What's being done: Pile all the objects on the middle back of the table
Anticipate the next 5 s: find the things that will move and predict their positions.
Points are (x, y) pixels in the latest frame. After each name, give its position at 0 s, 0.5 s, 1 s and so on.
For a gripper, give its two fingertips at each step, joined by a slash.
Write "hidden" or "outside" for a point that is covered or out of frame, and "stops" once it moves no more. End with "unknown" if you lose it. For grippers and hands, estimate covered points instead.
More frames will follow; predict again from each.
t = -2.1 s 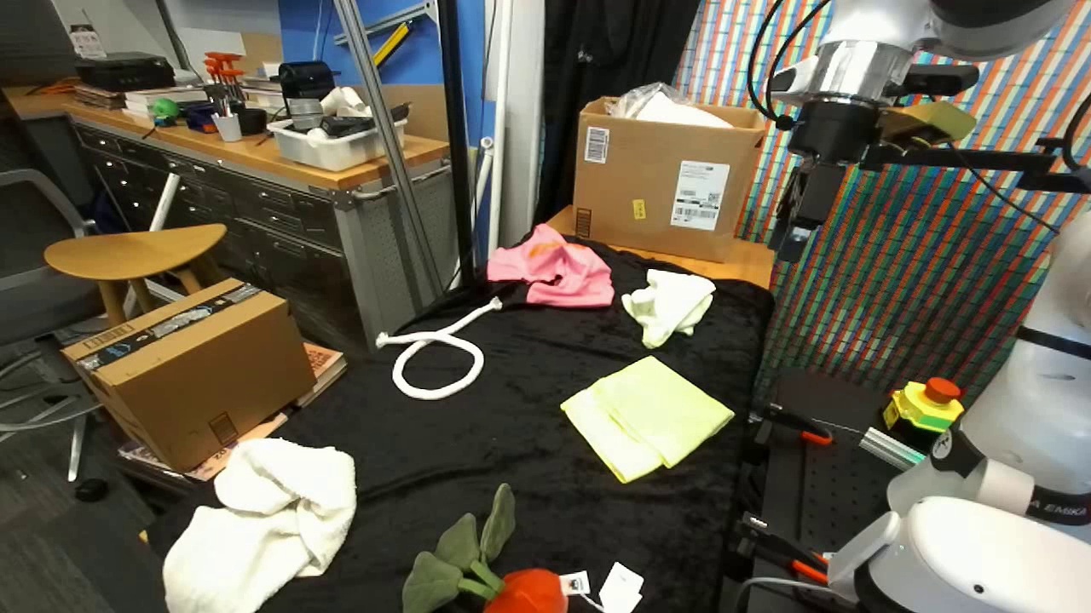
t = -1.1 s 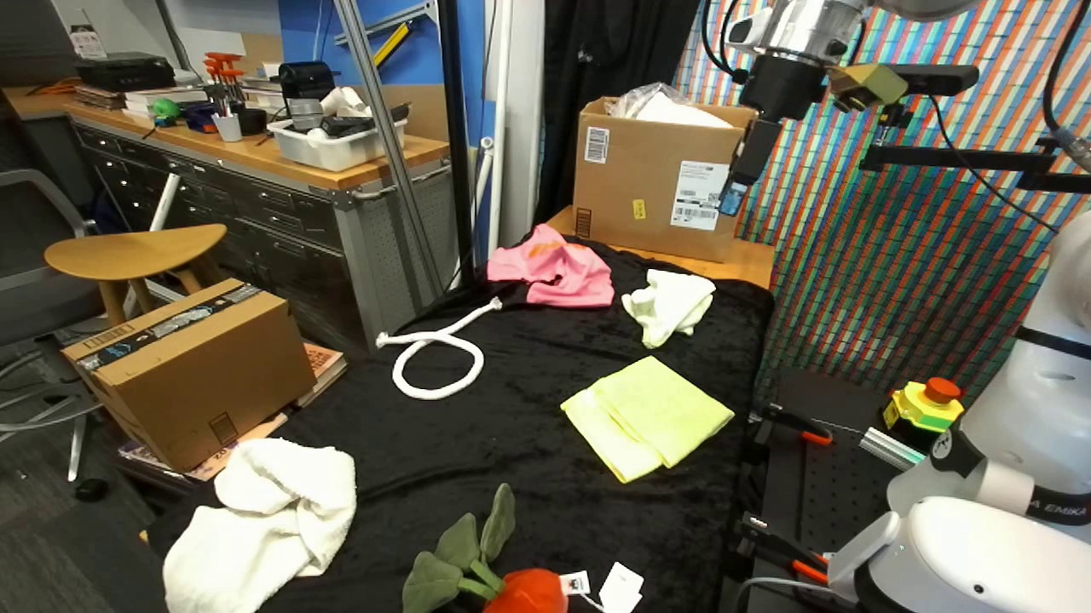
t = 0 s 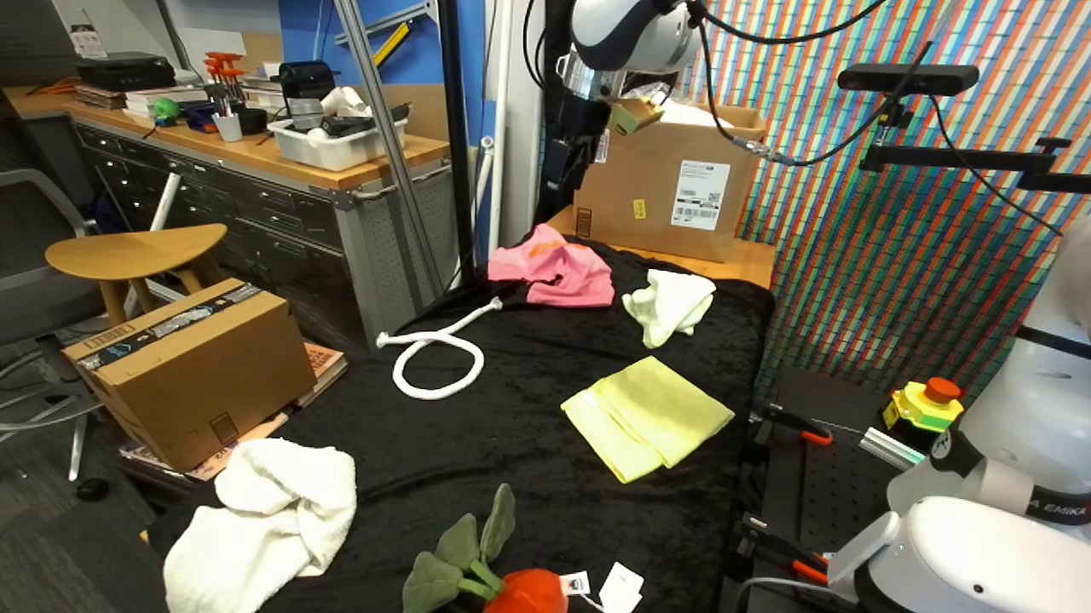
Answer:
pink cloth: (556, 269) (556, 269) (556, 269) (556, 269) (556, 269) (556, 269) (557, 266) (564, 252) (576, 230) (583, 211) (539, 241)
gripper: (574, 188)/(554, 202) (576, 207)/(553, 221) (583, 232)/(558, 246) (591, 246)/(566, 261) (588, 250)/(565, 264) (580, 258)/(572, 262) (576, 254)/(574, 255) (583, 213)/(581, 214) (596, 168)/(596, 169) (594, 151)/(593, 152) (550, 156)/(549, 157)

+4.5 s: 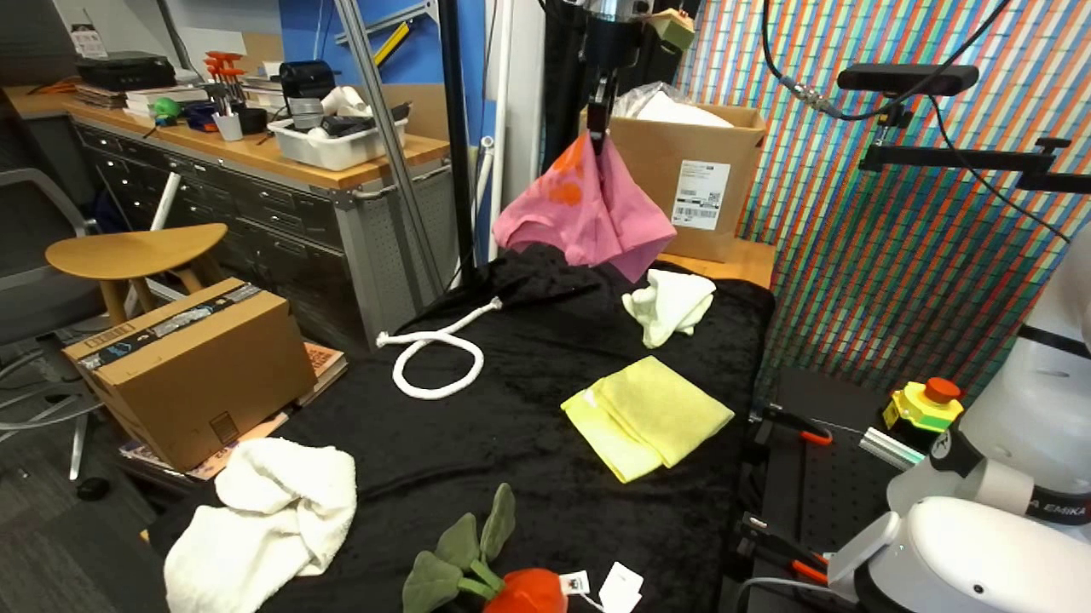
pink cloth: (586, 209) (542, 239) (513, 275) (509, 320) (506, 347) stops
crumpled pale green cloth: (668, 303) (668, 303) (668, 303) (668, 303) (668, 303) (668, 303) (668, 303) (668, 304) (668, 304) (659, 295) (640, 273)
gripper: (595, 151)/(595, 153) (553, 155)/(553, 156) (501, 185)/(500, 187) (479, 203)/(474, 209) (539, 235)/(527, 262) (610, 249)/(594, 280) (653, 259)/(632, 285) (673, 278)/(646, 300) (679, 286)/(652, 306) (666, 286)/(655, 294) (655, 267)/(653, 268)

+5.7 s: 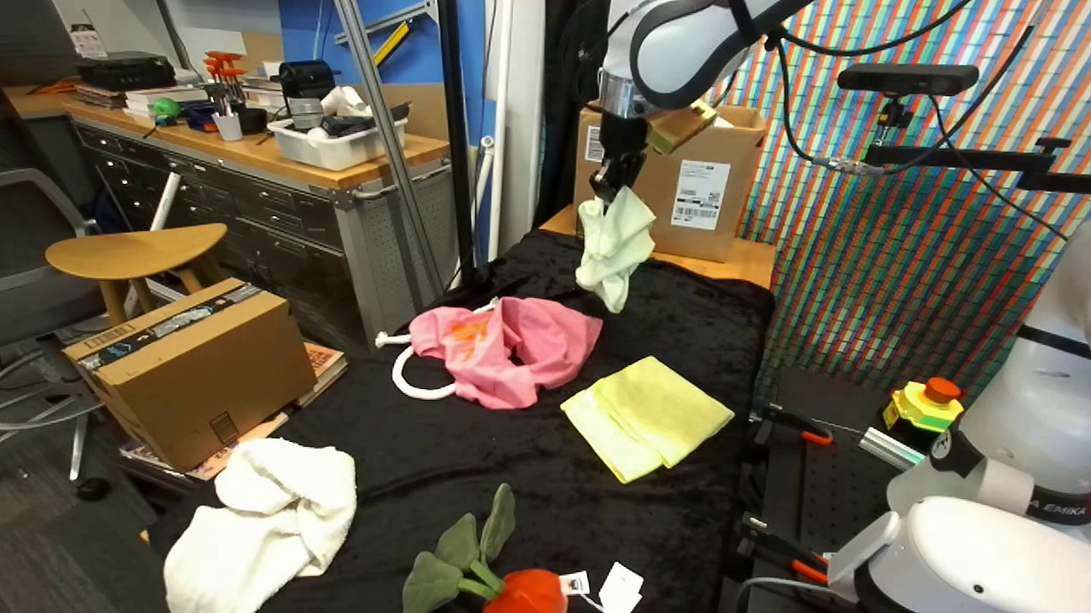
crumpled pale green cloth: (614, 243) (558, 231) (516, 240) (511, 292) (511, 318) stops
gripper: (613, 214)/(611, 216) (559, 182)/(557, 184) (513, 204)/(510, 206) (513, 245)/(500, 256) (532, 244)/(505, 271) (518, 216)/(493, 247) (509, 220)/(501, 263) (472, 248)/(476, 303) (413, 273)/(415, 335) (357, 309)/(348, 378) (321, 369)/(301, 448)

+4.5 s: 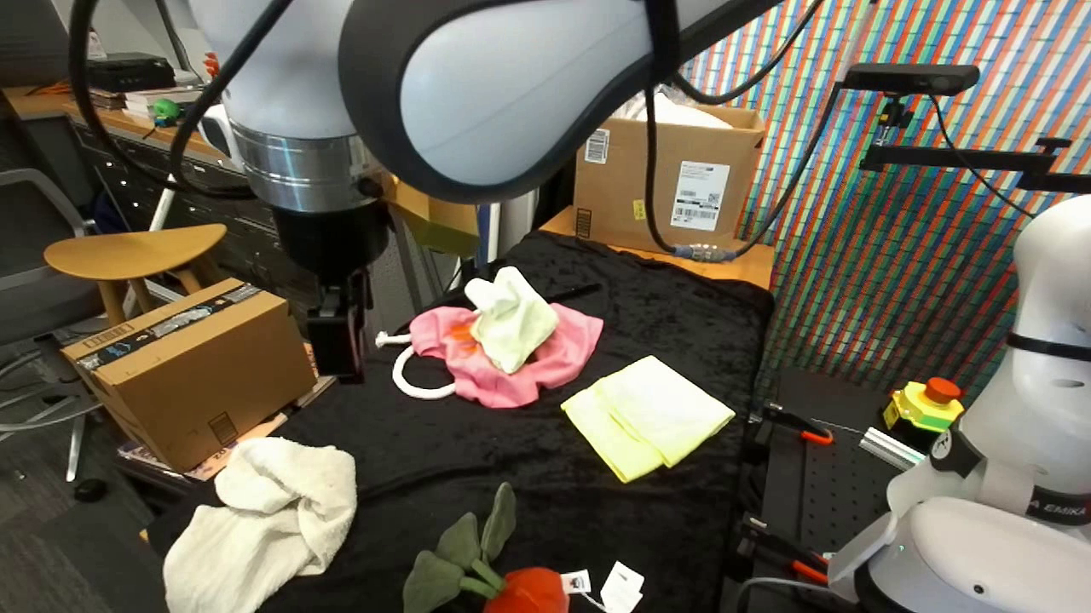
gripper: (361, 306)/(353, 375) (322, 365)/(302, 443) (313, 399)/(295, 480) (306, 395)/(287, 470) (331, 385)/(311, 452) (337, 418)/(313, 486) (320, 426)/(288, 498) (331, 438)/(298, 509) (335, 450)/(308, 511) (329, 469)/(320, 490) (322, 473)/(320, 477)

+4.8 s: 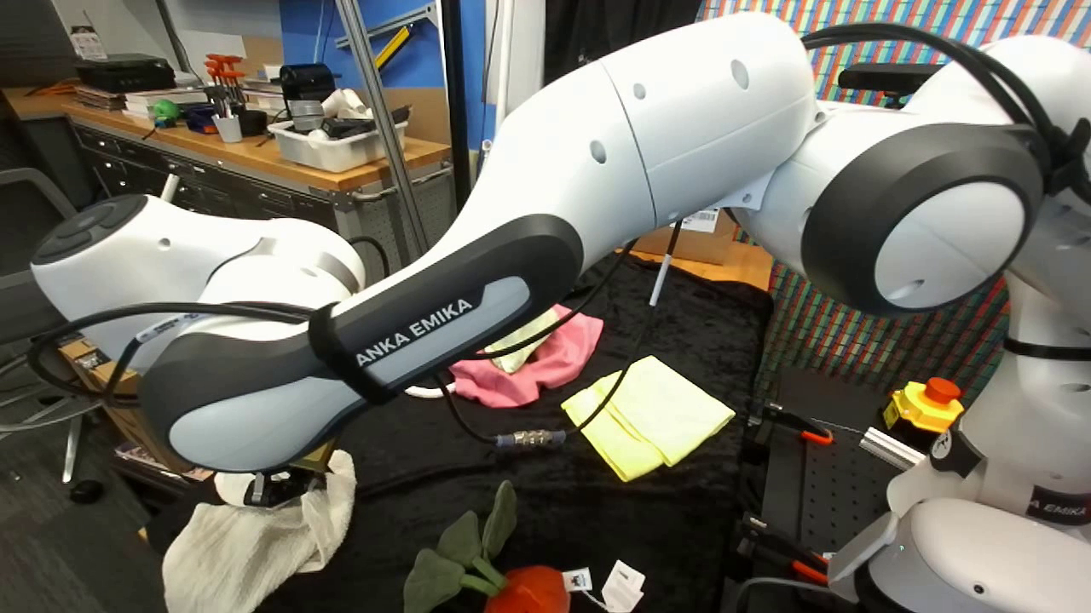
white towel: (259, 526) (245, 518) (293, 442) (346, 361) (402, 304) (466, 311) (501, 323) (506, 332) stops
gripper: (326, 476)/(324, 480) (295, 452)/(293, 456) (257, 350)/(254, 354) (307, 246)/(304, 248) (425, 214)/(422, 216) (497, 237)/(495, 239) (516, 262)/(514, 264) (514, 286)/(512, 288) (531, 267)/(508, 285) (570, 235)/(533, 263) (609, 264)/(574, 293)

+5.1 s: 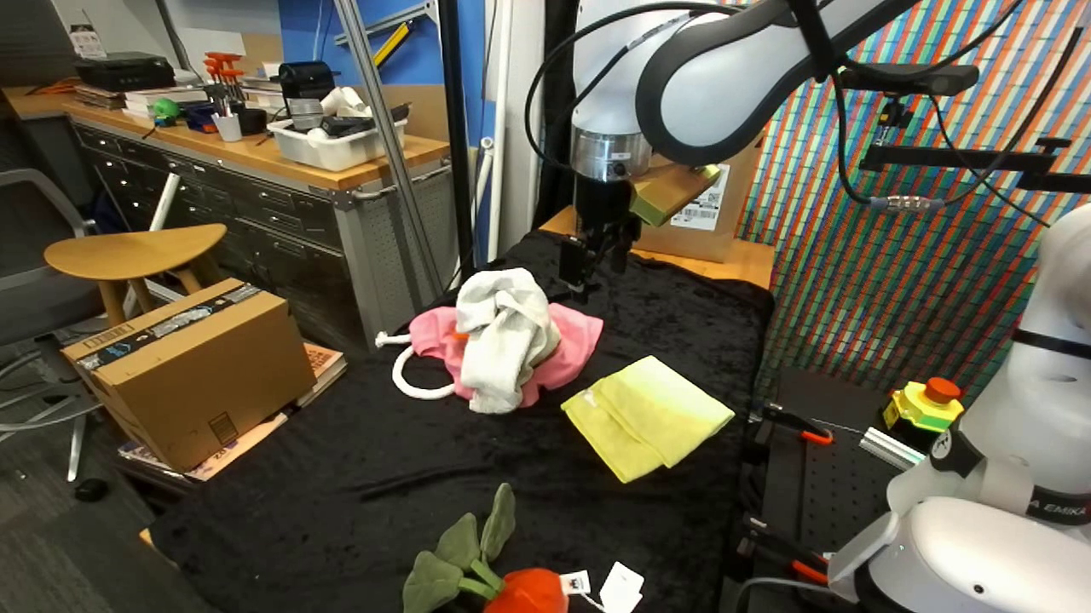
gripper: (616, 272)/(582, 301) (646, 304)/(617, 336) (667, 342)/(646, 377) (659, 366)/(643, 408) (656, 388)/(642, 435) (657, 404)/(642, 452) (653, 406)/(638, 455) (650, 406)/(634, 454) (646, 403)/(629, 449) (643, 405)/(629, 443) (637, 419)/(632, 430)

